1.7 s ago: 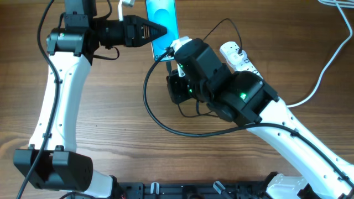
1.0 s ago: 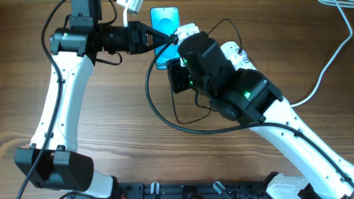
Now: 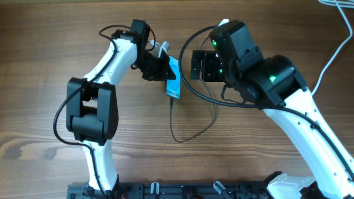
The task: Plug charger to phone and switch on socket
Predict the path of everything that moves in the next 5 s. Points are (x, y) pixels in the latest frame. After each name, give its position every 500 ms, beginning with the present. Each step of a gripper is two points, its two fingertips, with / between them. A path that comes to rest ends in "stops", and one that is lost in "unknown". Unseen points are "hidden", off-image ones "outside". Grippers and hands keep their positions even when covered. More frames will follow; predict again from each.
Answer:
robot's left gripper: (174, 79)/(175, 78) (173, 81)/(174, 81) (172, 82)/(173, 81) (165, 84)/(173, 82) (156, 88)/(168, 85) (116, 50)/(145, 50) (113, 50)/(143, 51) stops
robot's right gripper: (193, 61)/(226, 62) (191, 63)/(223, 63) (191, 63)/(223, 63) (191, 63)/(223, 63) (214, 55)/(246, 59) (250, 46)/(276, 54) (253, 50)/(278, 59) (252, 55)/(275, 65) (249, 59)/(271, 69) stops

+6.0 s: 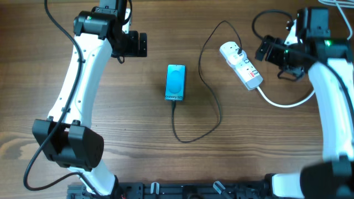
robot's right gripper: (257, 53)/(284, 65) (265, 98)/(294, 107) (265, 112)/(295, 121) (269, 109)/(300, 118) (259, 100)/(291, 98) (251, 103)/(281, 100) (255, 102)/(286, 100) (257, 101)/(288, 100) stops

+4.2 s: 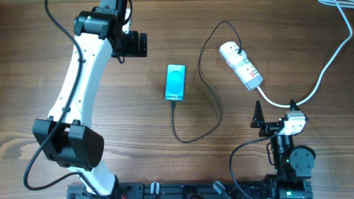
robot's left gripper: (113, 50)/(143, 51) (113, 50)/(143, 51) (113, 50)/(143, 51) (113, 50)/(143, 51) (122, 49)/(152, 51) (113, 55)/(145, 57) (109, 71)/(140, 73) (90, 96)/(123, 96) (81, 104)/(114, 102) (83, 102)/(117, 101) (86, 103)/(119, 103)

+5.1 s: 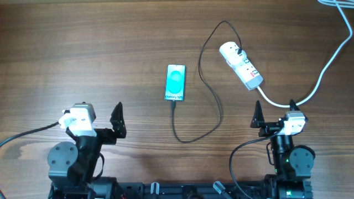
robot's left gripper: (87, 103)/(120, 103) (88, 113)/(120, 112) (89, 108)/(120, 107) (89, 101)/(120, 101) (90, 107)/(119, 105) stops

